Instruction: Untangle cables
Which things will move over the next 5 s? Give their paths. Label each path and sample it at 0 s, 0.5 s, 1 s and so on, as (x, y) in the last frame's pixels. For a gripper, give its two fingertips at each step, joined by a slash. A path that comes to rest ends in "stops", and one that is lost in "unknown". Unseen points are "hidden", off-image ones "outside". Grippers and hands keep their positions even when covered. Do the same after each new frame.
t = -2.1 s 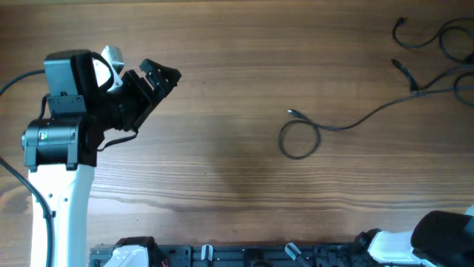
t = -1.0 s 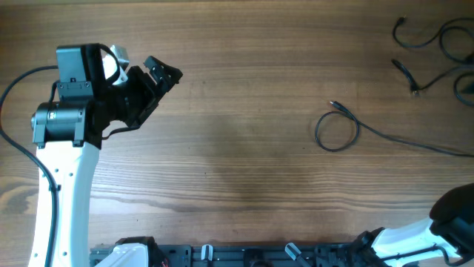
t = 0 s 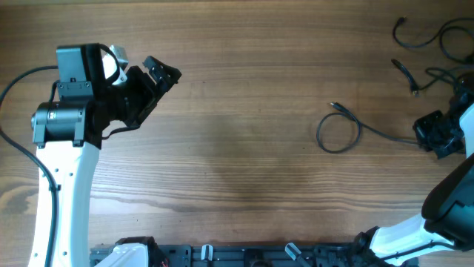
black cable with looped end: (371, 134) (373, 135) (374, 137) (385, 137) (390, 142) stops
robot's right gripper: (422, 145)/(422, 146) (413, 120)/(430, 145) (403, 136)/(410, 148) (441, 137)/(441, 137) (432, 117)/(447, 148) (387, 95)/(408, 122) (317, 120)/(348, 131) (320, 169)/(355, 173) (316, 188)/(350, 196) (323, 159)/(359, 166) (317, 140)/(353, 132)

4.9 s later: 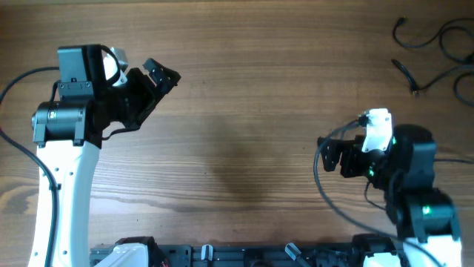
robot's right gripper: (319, 140)/(354, 136) (321, 148)/(360, 129) (324, 150)/(366, 133) (325, 142)/(366, 130) (328, 142)/(368, 133) (333, 140)/(373, 133) stops

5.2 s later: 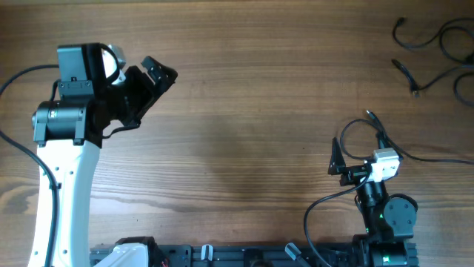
robot's left gripper: (151, 101)/(175, 74) (138, 117)/(174, 104) (132, 147)/(172, 142) (129, 158)/(171, 161) (133, 164)/(174, 169) (136, 152)/(175, 160) (127, 136)/(170, 146) (120, 128)/(166, 140) (121, 129)/(167, 142) (123, 131)/(165, 136) (120, 144)/(158, 140)

